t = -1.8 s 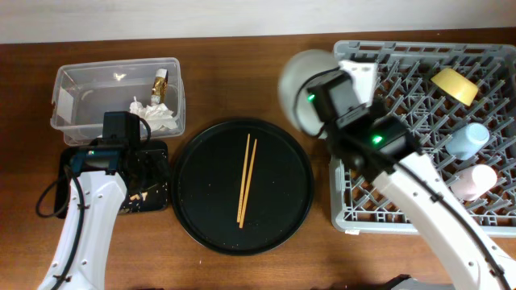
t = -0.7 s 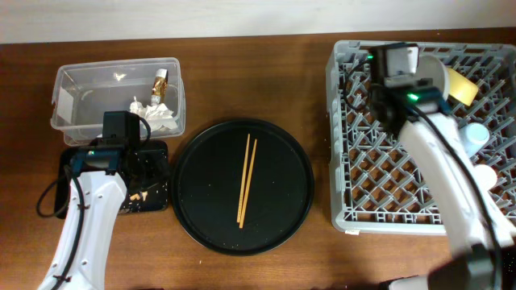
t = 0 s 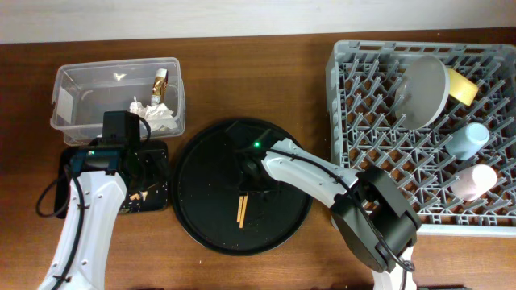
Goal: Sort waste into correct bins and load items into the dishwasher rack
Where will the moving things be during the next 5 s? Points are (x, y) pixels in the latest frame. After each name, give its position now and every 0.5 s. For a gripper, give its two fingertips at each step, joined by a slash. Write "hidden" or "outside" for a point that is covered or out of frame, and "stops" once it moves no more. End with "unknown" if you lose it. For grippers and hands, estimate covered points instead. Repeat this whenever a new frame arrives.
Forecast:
wooden chopstick: (248, 184) (248, 184) (271, 188) (314, 160) (334, 151) (345, 148) stops
wooden chopstick: (244, 178) (244, 178) (233, 191) (227, 199) (227, 199) (227, 199) (227, 199) (229, 201) (236, 198) (237, 197) (259, 178)
round black tray: (243, 186) (243, 186) (250, 188) (254, 188) stops
robot's right gripper: (246, 191)/(268, 190) (248, 183)/(268, 184) (269, 197)/(270, 197) (314, 156)/(315, 156) (356, 156)/(362, 156) (316, 144)/(334, 142) (232, 204)/(247, 195) (238, 214)/(239, 213) (282, 158)/(292, 155) (234, 215)/(248, 205) (249, 207)/(250, 207)

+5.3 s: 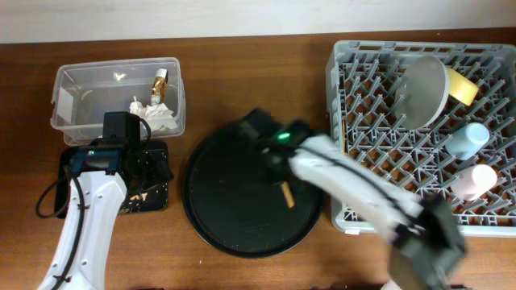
wooden chopstick: (275, 164) (349, 137) (345, 145) stops
robot's left gripper: (123, 197)/(162, 177) (123, 197)/(162, 177) (123, 197)/(162, 177) (157, 195)/(198, 191) (140, 193)/(186, 191) (139, 192)/(185, 191) (139, 193)/(185, 192) (139, 193)/(185, 192) (139, 193)/(185, 192) (146, 186)/(188, 186) (146, 183)/(189, 186)
robot's right gripper: (278, 177)/(279, 176) (351, 147)/(352, 147) (347, 150)/(360, 150) (364, 162)/(378, 164) (366, 197)/(408, 197) (366, 197)/(409, 197) (366, 187)/(410, 184) (358, 178)/(400, 175) stops

